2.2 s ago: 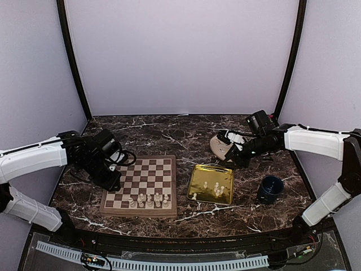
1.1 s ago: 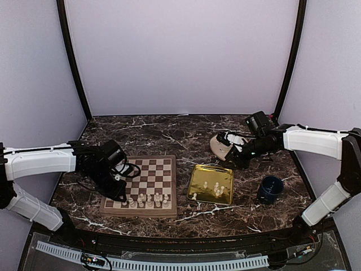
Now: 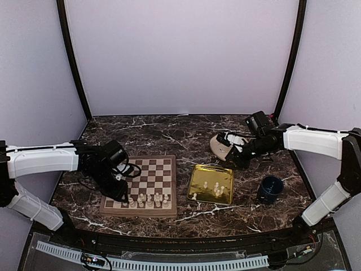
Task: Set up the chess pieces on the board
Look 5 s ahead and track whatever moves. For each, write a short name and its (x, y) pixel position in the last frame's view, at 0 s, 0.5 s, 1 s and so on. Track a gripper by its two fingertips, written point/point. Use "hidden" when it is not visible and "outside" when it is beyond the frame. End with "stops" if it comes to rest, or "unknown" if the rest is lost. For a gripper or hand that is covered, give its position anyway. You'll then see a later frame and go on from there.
white chess knight: (216, 188) (216, 188) (216, 188) (216, 188) (216, 188) (216, 188) (216, 188) hidden hidden hidden (168, 184)
robot's left gripper: (120, 198)/(127, 201) (135, 145)/(143, 149) (149, 137)/(156, 143) (148, 139)/(155, 146) (149, 140)/(157, 147) (150, 140)/(157, 148) (151, 141)/(158, 148) (152, 143)/(159, 150) (151, 143)/(158, 150) (131, 129)/(141, 134) (126, 124)/(137, 129)
robot's right gripper: (223, 166)/(226, 159) (225, 164)/(227, 156) (218, 185)/(218, 178) (216, 185)/(217, 178) (216, 188)/(217, 182) (213, 185)/(213, 183) (214, 187)/(215, 183) (214, 186)/(215, 183) (209, 181)/(210, 179) (177, 170)/(177, 168) (168, 186)/(168, 183)

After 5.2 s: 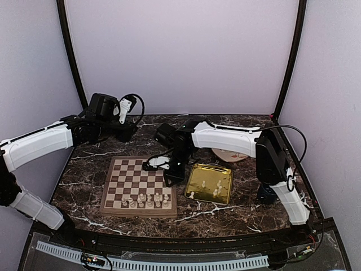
white chess knight: (168, 184) (168, 184) (168, 184) (168, 184) (168, 184) (168, 185) (156, 187) (128, 183) (120, 195) (116, 201) (117, 202)
robot's left gripper: (126, 124)/(137, 129) (134, 131)/(143, 136) (163, 154)/(170, 161) (165, 175)/(171, 182) (168, 180)/(172, 185) (167, 183)/(170, 186) (156, 184)/(158, 187) (123, 179)/(127, 180) (113, 193)/(116, 194) (114, 199)/(117, 200) (115, 200)/(118, 201)
robot's right gripper: (168, 187)/(169, 183) (187, 172)/(188, 167) (220, 169)/(222, 164) (219, 166)/(221, 161) (219, 168)/(220, 163) (219, 170)/(220, 165) (218, 170)/(220, 166) (218, 173)/(219, 169) (218, 175)/(219, 171) stops

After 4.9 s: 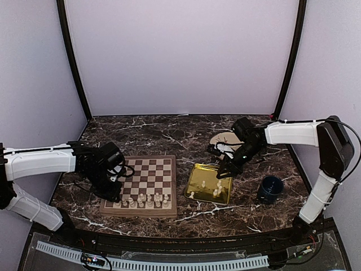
white chess rook: (219, 190) (219, 190) (219, 190) (219, 190) (219, 190) (220, 190) (221, 190) hidden hidden hidden (168, 184)
robot's left gripper: (115, 200)/(118, 201) (114, 200)/(118, 201) (111, 199)/(119, 202) (125, 161)/(134, 165) (156, 139)/(163, 144) (155, 146)/(161, 151) (155, 146)/(161, 152) (155, 147)/(162, 152) (154, 146)/(161, 152) (132, 130)/(140, 133) (129, 126)/(138, 129)
robot's right gripper: (218, 177)/(219, 173) (218, 178)/(219, 174) (218, 178)/(219, 174) (218, 171)/(219, 166) (217, 186)/(217, 180) (219, 190)/(219, 184) (220, 193)/(221, 189) (219, 191)/(220, 189) (217, 185)/(217, 183) (186, 165)/(187, 163) (168, 181)/(169, 179)

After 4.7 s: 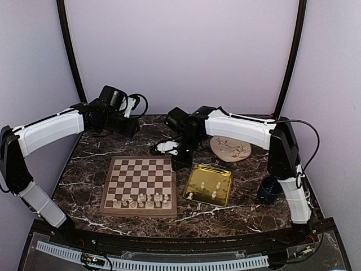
white chess rook: hidden (168, 184) (168, 184) (168, 184) (168, 184) (168, 184) (167, 185) (156, 184) (125, 181) (111, 192) (108, 200)
robot's left gripper: (130, 126)/(139, 129) (129, 126)/(137, 129) (132, 128)/(140, 131) (159, 151)/(164, 156) (166, 167)/(170, 173) (168, 177)/(172, 183) (166, 180)/(169, 184) (161, 182)/(163, 184) (126, 176)/(129, 177) (109, 188)/(112, 189) (106, 196)/(109, 197)
robot's right gripper: (174, 170)/(175, 168) (169, 185)/(169, 182) (175, 175)/(176, 168) (213, 168)/(215, 162) (220, 172)/(223, 166) (220, 171)/(222, 165) (220, 172)/(222, 166) (219, 173)/(221, 167) (220, 173)/(222, 167) (220, 174)/(222, 168) (220, 177)/(222, 172)

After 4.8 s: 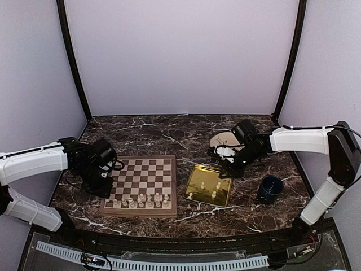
white chess pawn: (218, 186) (218, 186) (218, 186) (218, 186) (218, 186) (218, 186) hidden hidden hidden (166, 184) (166, 184)
robot's left gripper: (105, 196)/(108, 196) (107, 198)/(110, 199) (107, 200)/(110, 201) (104, 199)/(111, 201) (120, 162)/(127, 164) (156, 146)/(163, 150) (157, 144)/(163, 148) (135, 142)/(143, 146) (120, 143)/(128, 145) (121, 147)/(129, 149) (140, 162)/(147, 166)
robot's right gripper: (220, 177)/(222, 171) (220, 178)/(222, 172) (220, 178)/(222, 172) (220, 178)/(222, 172) (220, 172)/(222, 166) (218, 187)/(220, 181) (217, 184)/(217, 182) (200, 167)/(201, 166) (165, 176)/(166, 174) (164, 186)/(164, 181) (197, 164)/(198, 159)

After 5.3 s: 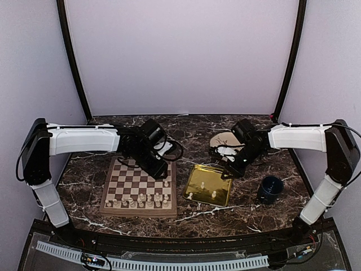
white chess pawn: (166, 184) (166, 184) (164, 184) (156, 186) (136, 191) (132, 195) stops
robot's left gripper: (159, 172)/(166, 177) (164, 179)/(169, 182) (164, 181)/(166, 182) (155, 181)/(156, 182) (135, 186)/(137, 188) (132, 191)/(134, 192) (132, 194)/(134, 195) (131, 193)/(136, 197) (134, 170)/(140, 173) (139, 169)/(145, 172) (141, 171)/(147, 174)
robot's right gripper: (222, 178)/(224, 173) (220, 175)/(222, 171) (220, 175)/(221, 171) (219, 175)/(221, 170) (218, 176)/(220, 171) (218, 177)/(220, 172) (218, 178)/(220, 173) (218, 178)/(220, 173) (206, 185)/(207, 180) (202, 185)/(203, 183) (201, 188)/(201, 187)

